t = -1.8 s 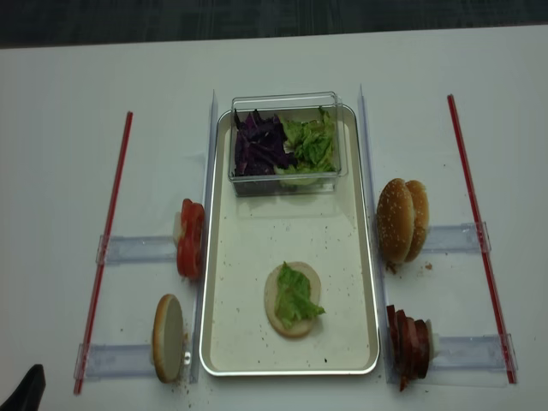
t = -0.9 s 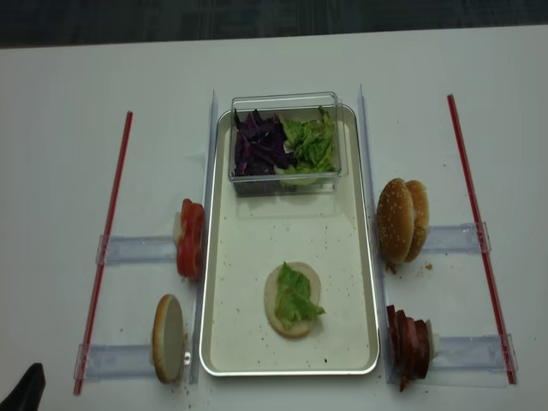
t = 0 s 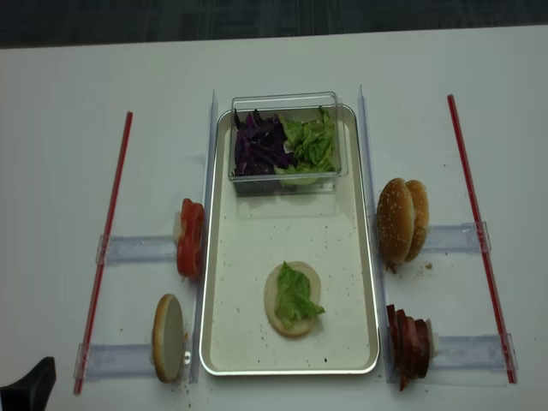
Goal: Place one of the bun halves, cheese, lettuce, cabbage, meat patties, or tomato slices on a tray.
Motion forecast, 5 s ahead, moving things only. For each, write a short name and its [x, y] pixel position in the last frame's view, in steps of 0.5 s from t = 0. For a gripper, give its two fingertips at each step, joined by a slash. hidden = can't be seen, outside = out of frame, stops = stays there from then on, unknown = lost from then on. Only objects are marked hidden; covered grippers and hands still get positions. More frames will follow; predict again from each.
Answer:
black robot gripper: [0, 360]/[51, 358] [3, 360]/[61, 353] [6, 360]/[72, 348] [8, 360]/[83, 344] [41, 253]/[104, 252] [57, 218]/[114, 216] [85, 209]/[142, 212] [135, 217]/[193, 222] [158, 228]/[214, 228] [167, 238]/[223, 230] [175, 240]/[229, 233]

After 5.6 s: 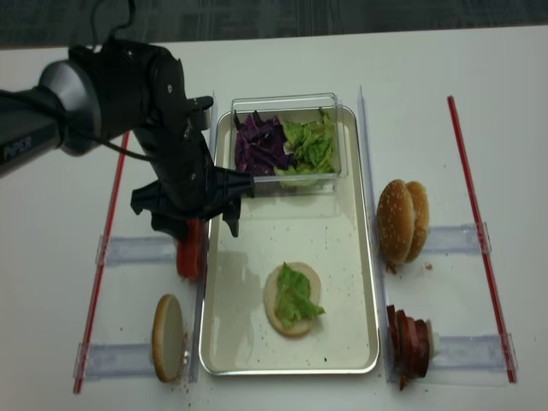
red tomato slice: [195, 241] [195, 241] [197, 242] [196, 242] [195, 241] [194, 240] [189, 237] [185, 234] [205, 238] [260, 232] [288, 233]
black robot gripper: [183, 242]/[235, 236] [185, 244]/[229, 242] [190, 245]/[219, 245] [191, 243]/[212, 243] [193, 241]/[206, 241] [193, 239]/[200, 239] [189, 239]/[196, 238] [185, 240]/[192, 237] [207, 244]/[213, 240] [257, 236]/[264, 233] [284, 235]/[291, 232]

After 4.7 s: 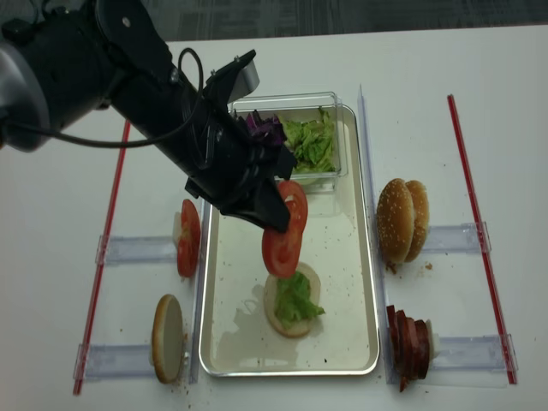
red tomato slice: [285, 229] [290, 236] [295, 241] [299, 263] [298, 280] [299, 284] [295, 292] [292, 301] [290, 305] stops
black robot gripper: [280, 232]/[287, 229] [287, 237]/[294, 234] [290, 243]/[297, 240] [294, 262]/[301, 259] [294, 277]/[301, 274] [292, 281]/[302, 278] [284, 290]/[306, 285] [276, 298]/[310, 292] [268, 299]/[308, 290] [261, 291]/[301, 279] [261, 272]/[300, 260]

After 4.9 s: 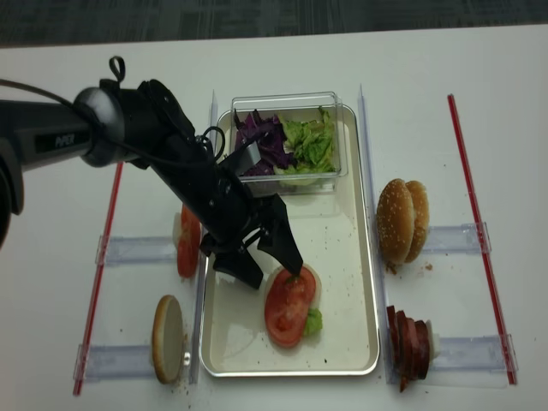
black robot gripper: [259, 288]/[298, 275] [267, 222]/[307, 210] [262, 163]/[303, 154] [190, 172]/[240, 181] [141, 165]/[194, 171] [92, 158]/[148, 162] [48, 160]/[107, 161] [27, 209]/[93, 209] [7, 258]/[79, 256] [1, 352]/[68, 337] [0, 363]/[70, 357]

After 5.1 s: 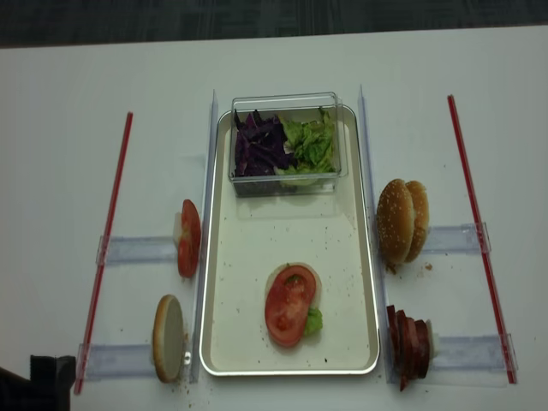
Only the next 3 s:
black robot gripper: [0, 363]/[70, 359] [0, 360]/[62, 357] [0, 368]/[51, 366] stops

